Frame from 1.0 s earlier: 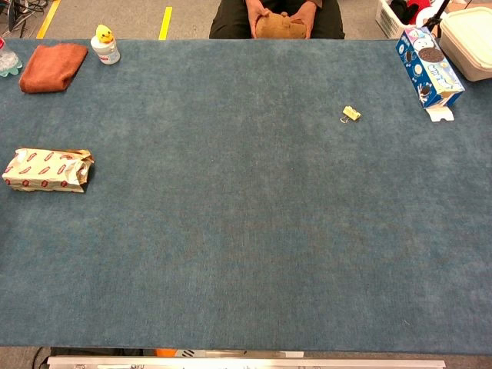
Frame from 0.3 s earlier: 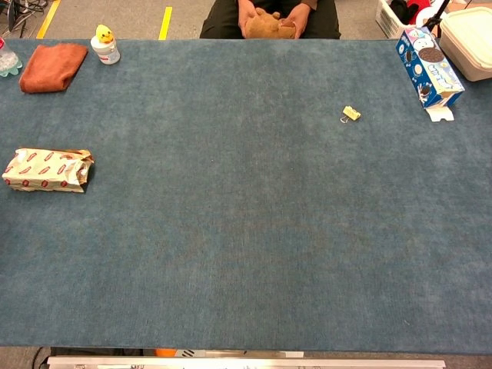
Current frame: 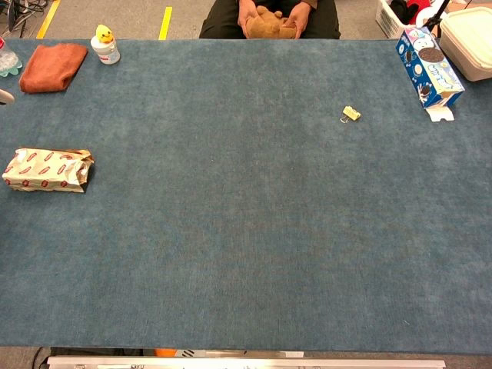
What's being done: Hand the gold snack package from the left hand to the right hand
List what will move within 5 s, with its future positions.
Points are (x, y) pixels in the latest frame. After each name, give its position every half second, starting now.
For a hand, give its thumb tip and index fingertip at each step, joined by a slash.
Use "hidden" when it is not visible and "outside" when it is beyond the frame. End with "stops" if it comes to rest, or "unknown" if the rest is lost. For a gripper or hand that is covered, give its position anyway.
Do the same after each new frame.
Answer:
gold snack package: (48, 170) (48, 170) (48, 170) (50, 171) (57, 168) (68, 157) (102, 139) (152, 125) (175, 116) (190, 115) (201, 120)
brown plush toy: (271, 25) (293, 5) hidden hidden hidden hidden hidden hidden hidden hidden hidden
left robot hand: (0, 156)/(13, 100) (7, 179)/(24, 126) (18, 187)/(35, 143) (24, 186)/(39, 150) (32, 181)/(43, 149) (42, 170)/(51, 137) (75, 156)/(83, 119) (121, 147)/(129, 105) (141, 141)/(149, 99) (154, 142)/(162, 101) (167, 148)/(174, 105)
right robot hand: outside outside outside outside outside outside (451, 107)/(430, 3) (339, 128)/(294, 32) (287, 132)/(231, 53) (252, 137)/(192, 68) (232, 138)/(190, 98)
human hand on the right: (284, 24)/(297, 38) (306, 2)/(303, 23) outside outside outside outside outside outside outside outside outside

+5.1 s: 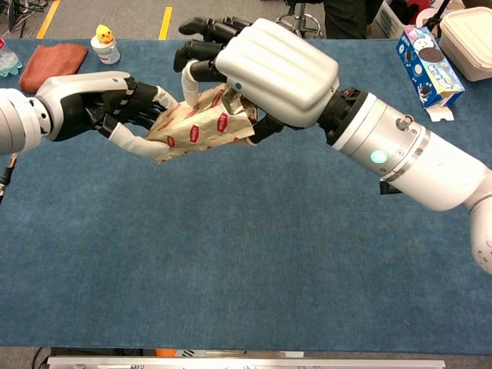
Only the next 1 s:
gold snack package: (204, 121) (207, 119) (251, 104)
left robot hand: (169, 149)/(177, 106) (161, 141)/(177, 99) (130, 128)/(149, 84)
right robot hand: (229, 138)/(191, 105) (233, 132)/(206, 107) (280, 120)/(254, 91)

